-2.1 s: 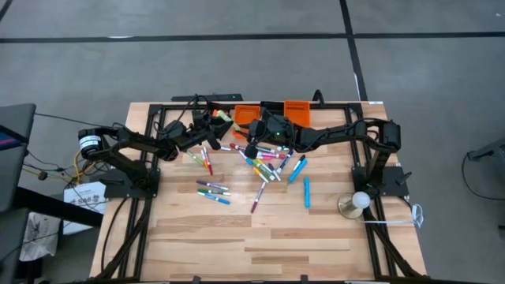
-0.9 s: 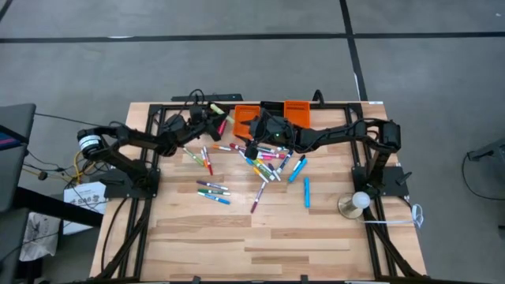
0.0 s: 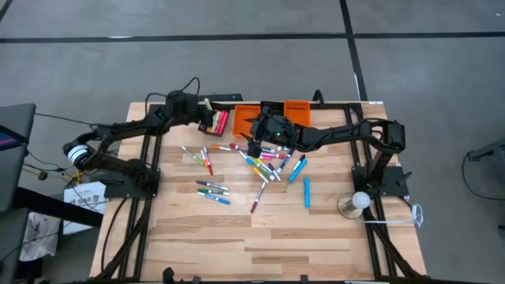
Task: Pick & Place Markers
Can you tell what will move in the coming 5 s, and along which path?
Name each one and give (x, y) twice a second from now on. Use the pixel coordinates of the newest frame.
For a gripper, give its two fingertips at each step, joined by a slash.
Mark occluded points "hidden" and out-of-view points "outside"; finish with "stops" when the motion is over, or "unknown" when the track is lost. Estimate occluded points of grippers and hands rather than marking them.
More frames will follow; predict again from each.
robot's left gripper: (213, 111)/(215, 112) (212, 115)/(214, 116) (212, 116)/(214, 117) (211, 115)/(215, 117) (209, 111)/(216, 114) (212, 123)/(216, 130) (217, 139)/(218, 148) (222, 146)/(222, 154) (223, 151)/(223, 159) (224, 158)/(224, 167) (223, 160)/(223, 169)
robot's right gripper: (240, 133)/(244, 121) (240, 132)/(244, 120) (240, 132)/(244, 120) (240, 132)/(244, 120) (244, 127)/(249, 116) (270, 129)/(274, 117) (280, 148)/(282, 136) (300, 159)/(306, 150) (303, 175)/(310, 168) (303, 181)/(312, 175) (304, 185)/(312, 179)

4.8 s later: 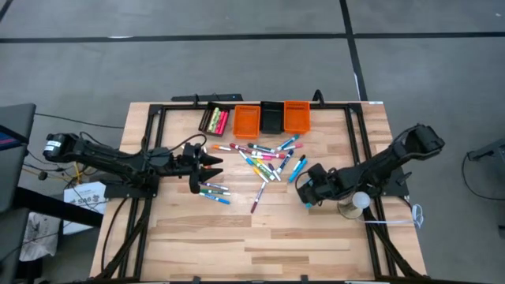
blue highlighter: (309, 192) (311, 192) (311, 192) (276, 169) (260, 168) (243, 168) (230, 166) (231, 164) (238, 169) (244, 174) (249, 178)
robot's left gripper: (223, 160)/(223, 169) (223, 160)/(223, 169) (223, 160)/(223, 169) (223, 154)/(223, 164) (228, 153)/(228, 162) (234, 161)/(232, 171) (234, 163)/(232, 173) (234, 163)/(233, 169) (233, 164)/(233, 166) stops
robot's right gripper: (304, 186)/(312, 181) (305, 185)/(310, 182) (298, 186)/(300, 184) (269, 172)/(270, 168) (245, 159)/(245, 156) (227, 165)/(227, 161) (220, 161)/(220, 157) (220, 160)/(220, 156) (220, 161)/(220, 156) (221, 165)/(220, 155) (250, 168)/(249, 159)

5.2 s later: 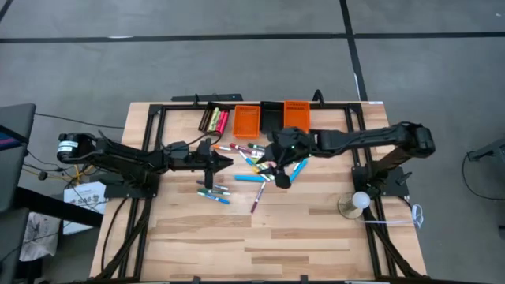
blue highlighter: (249, 178) (249, 178) (249, 178) (249, 178) (243, 174) (237, 174) (235, 189) (234, 175) (233, 161) stops
robot's right gripper: (258, 173)/(257, 164) (249, 180)/(248, 172) (254, 180)/(253, 173) (254, 182)/(253, 176) (252, 177)/(252, 175) (238, 175)/(238, 173) (241, 191)/(240, 188) (241, 177)/(240, 174) (238, 161)/(238, 158) stops

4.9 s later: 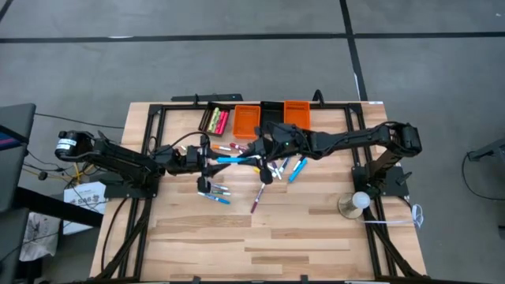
blue highlighter: (233, 160) (233, 160) (229, 149) (225, 139) (221, 128) (217, 121) (213, 113) (215, 111) (219, 121) stops
robot's left gripper: (231, 157)/(231, 163) (231, 157)/(231, 161) (231, 156)/(231, 160) (231, 152)/(232, 156) (217, 129)/(220, 132) (205, 111)/(209, 112) (204, 112)/(207, 113) (212, 111)/(215, 112) (217, 116)/(222, 119) (232, 131)/(236, 136) (237, 141)/(239, 148)
robot's right gripper: (238, 162)/(238, 159) (238, 164)/(237, 159) (239, 166)/(238, 158) (242, 168)/(240, 154) (251, 166)/(248, 152) (252, 168)/(250, 154) (253, 168)/(250, 154) (254, 169)/(251, 155) (258, 166)/(257, 153) (277, 160)/(278, 149) (298, 165)/(297, 157)

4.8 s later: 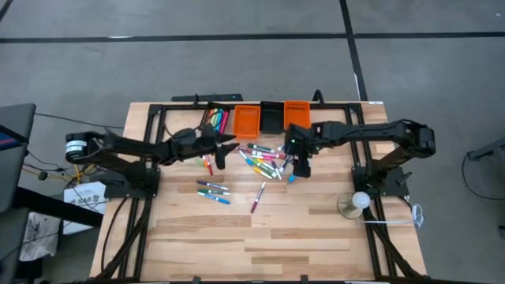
blue highlighter: (297, 170) (297, 170) (297, 170) (298, 171) (299, 171) (286, 174) (270, 174) (258, 169) (244, 166) (239, 166) (236, 167)
robot's left gripper: (237, 137)/(239, 144) (237, 142)/(238, 150) (237, 142)/(238, 150) (237, 142)/(238, 150) (237, 142)/(238, 150) (237, 142)/(238, 150) (238, 149)/(239, 157) (239, 156)/(238, 166) (239, 165)/(237, 175) stops
robot's right gripper: (293, 164)/(293, 154) (298, 167)/(296, 160) (297, 173)/(295, 166) (298, 175)/(296, 168) (299, 178)/(297, 173) (287, 179)/(286, 176) (257, 177)/(255, 173) (249, 179)/(248, 174) (233, 173)/(232, 169) stops

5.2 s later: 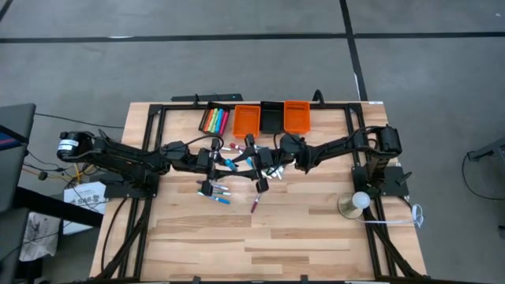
blue highlighter: (235, 168) (237, 164) (239, 160) (239, 149) (236, 135) (218, 110) (212, 105) (213, 117) (209, 118) stops
robot's left gripper: (239, 166)/(238, 170) (239, 162)/(239, 166) (239, 158)/(239, 163) (239, 155)/(239, 159) (236, 144)/(237, 148) (214, 114)/(217, 116) (208, 114)/(211, 115) (207, 118)/(211, 120) (208, 117)/(213, 120) (225, 132)/(230, 137) (234, 167)/(234, 175)
robot's right gripper: (231, 177)/(228, 167) (236, 177)/(231, 162) (247, 173)/(243, 157) (251, 166)/(247, 151) (252, 156)/(250, 142) (253, 162)/(250, 148) (252, 175)/(248, 161) (250, 176)/(246, 162) (250, 176)/(246, 162) (254, 194)/(248, 181) (266, 183)/(264, 170)

